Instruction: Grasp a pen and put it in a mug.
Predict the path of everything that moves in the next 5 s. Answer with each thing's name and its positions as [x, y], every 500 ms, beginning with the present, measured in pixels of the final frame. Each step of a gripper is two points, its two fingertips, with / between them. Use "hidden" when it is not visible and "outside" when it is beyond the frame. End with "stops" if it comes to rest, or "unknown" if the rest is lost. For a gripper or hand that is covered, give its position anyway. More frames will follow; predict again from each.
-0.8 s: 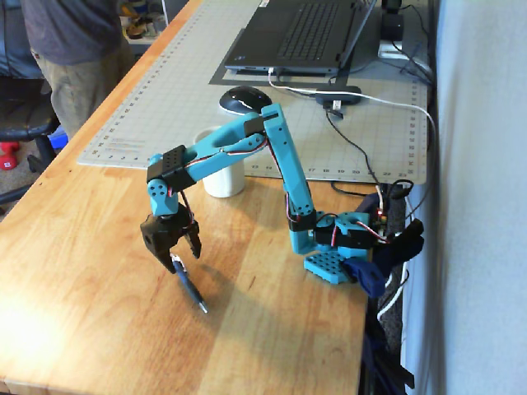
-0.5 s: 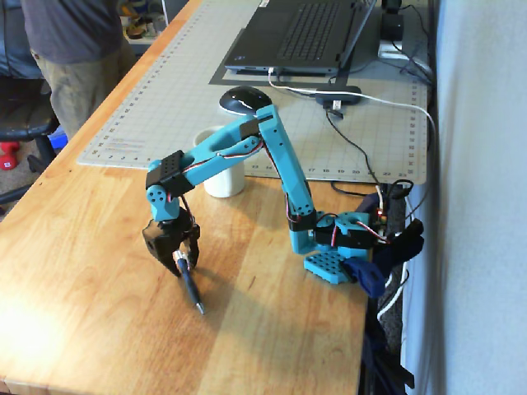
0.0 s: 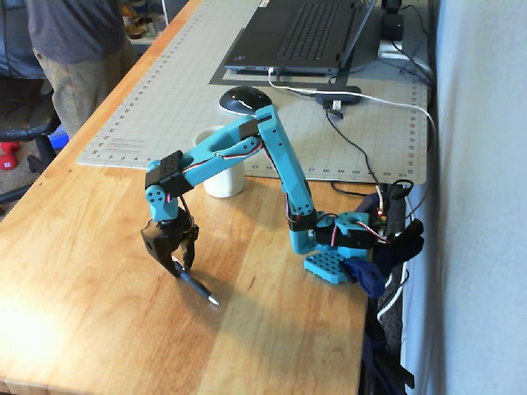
blue and silver pen: [191, 280] [169, 241] [131, 179] [127, 109] [160, 81] [184, 87] [197, 105] [209, 135] [215, 148] stops
black robot gripper: [177, 277]/[187, 270] [155, 238]/[163, 232] [118, 174]/[124, 169] [116, 105]/[121, 100] [149, 77]/[154, 72] [173, 83]/[179, 77] [187, 102]/[193, 96] [191, 113]/[203, 102] [178, 111]/[187, 97] [166, 119]/[167, 105] [197, 173]/[194, 165]

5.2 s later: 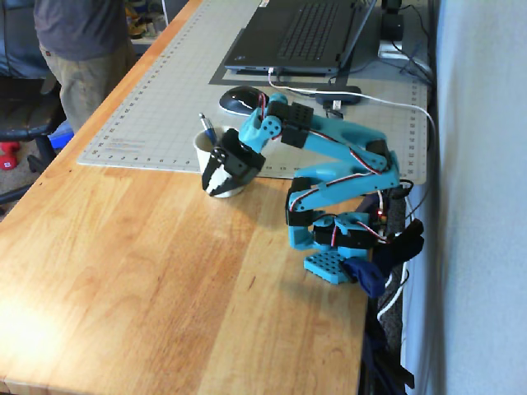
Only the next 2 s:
black robot gripper: [210, 195]/[204, 189] [228, 212]/[222, 207] [243, 225]/[236, 221] stops

